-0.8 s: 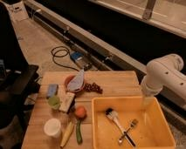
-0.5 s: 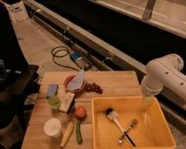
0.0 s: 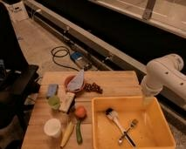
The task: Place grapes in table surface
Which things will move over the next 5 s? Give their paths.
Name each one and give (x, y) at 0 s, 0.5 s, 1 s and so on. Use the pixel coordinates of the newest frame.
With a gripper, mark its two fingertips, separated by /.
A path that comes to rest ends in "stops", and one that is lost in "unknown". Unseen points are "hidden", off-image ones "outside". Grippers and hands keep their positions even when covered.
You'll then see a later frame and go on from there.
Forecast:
robot's right gripper: (144, 106)/(139, 89) (144, 106)/(139, 89) (144, 106)/(139, 89) (144, 102)/(139, 85) (132, 87)/(125, 69) (131, 86)/(124, 69) (120, 81)/(112, 65) (106, 84)/(98, 70) (104, 85)/(97, 71) (106, 85)/(99, 71) (97, 88)/(90, 76)

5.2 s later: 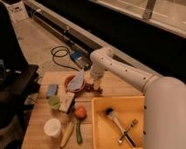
bunch of dark red grapes: (93, 88) (93, 88) (93, 88) (94, 88) (94, 87) (95, 87) (96, 86) (97, 77) (109, 67) (117, 67) (119, 76)
robot's right gripper: (95, 90)/(90, 78) (94, 92)/(89, 81) (93, 93)/(91, 87) (92, 90)/(92, 89) (93, 90)/(92, 89) (93, 90)/(92, 89) (93, 89)/(93, 88) (96, 78)/(96, 77) (108, 69)/(108, 68) (115, 73)/(115, 65) (115, 82)/(115, 70)

